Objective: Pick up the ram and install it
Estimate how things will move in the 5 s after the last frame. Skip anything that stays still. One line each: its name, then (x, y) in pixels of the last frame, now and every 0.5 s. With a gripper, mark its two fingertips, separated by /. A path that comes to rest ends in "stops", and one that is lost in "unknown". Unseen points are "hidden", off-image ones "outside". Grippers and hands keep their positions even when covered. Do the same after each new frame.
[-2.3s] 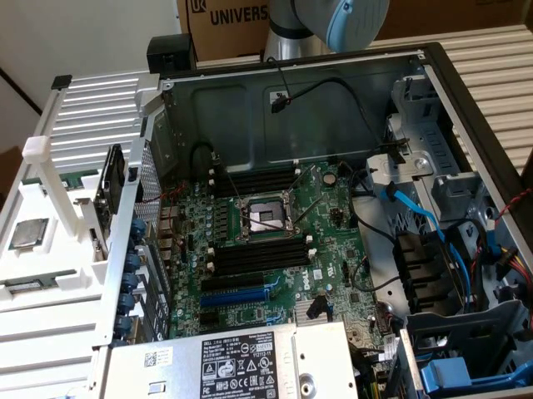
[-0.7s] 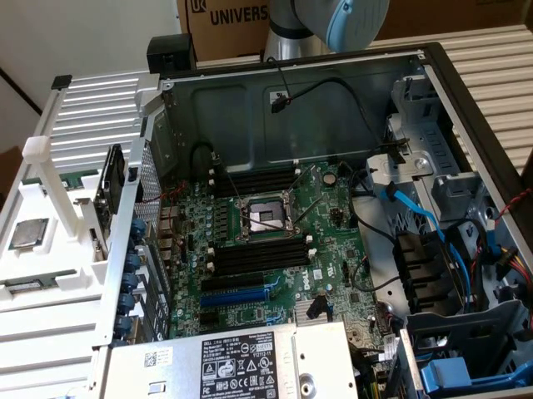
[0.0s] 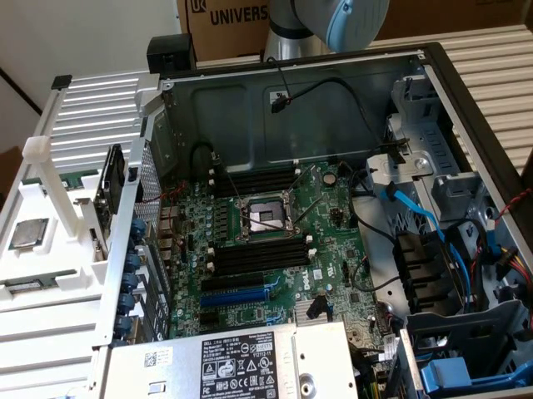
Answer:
black robot gripper: outside outside outside outside outside outside outside (6, 209)/(2, 218) (8, 216)/(2, 227) (10, 224)/(3, 239) (12, 232)/(4, 248)

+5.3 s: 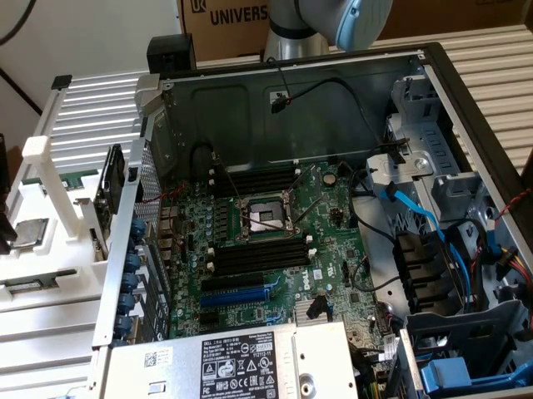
black robot gripper: (12, 238)/(5, 254) (20, 241)/(13, 256) (30, 250)/(24, 265) (33, 258)/(27, 273) (34, 264)/(28, 279) (37, 263)/(32, 278) (38, 264)/(33, 280) (42, 268)/(38, 281) (47, 275)/(45, 283) (47, 277)/(46, 283) (42, 269)/(40, 275)

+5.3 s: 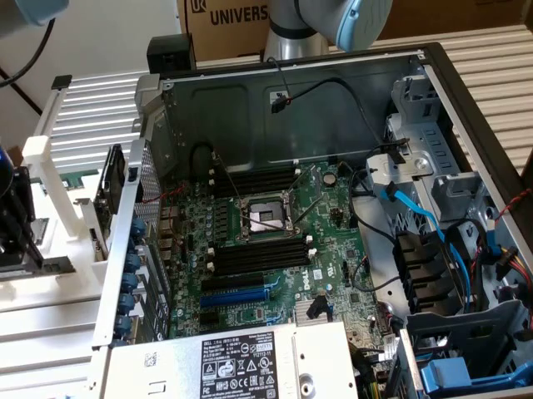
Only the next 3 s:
green RAM stick: (32, 269) (26, 253) (20, 239) (17, 228) (13, 216) (12, 204) (15, 191)
black robot gripper: (38, 263)/(36, 269) (29, 247)/(26, 253) (21, 233)/(18, 239) (17, 221)/(13, 228) (13, 209)/(9, 216) (11, 197)/(8, 203) (13, 184)/(10, 190)

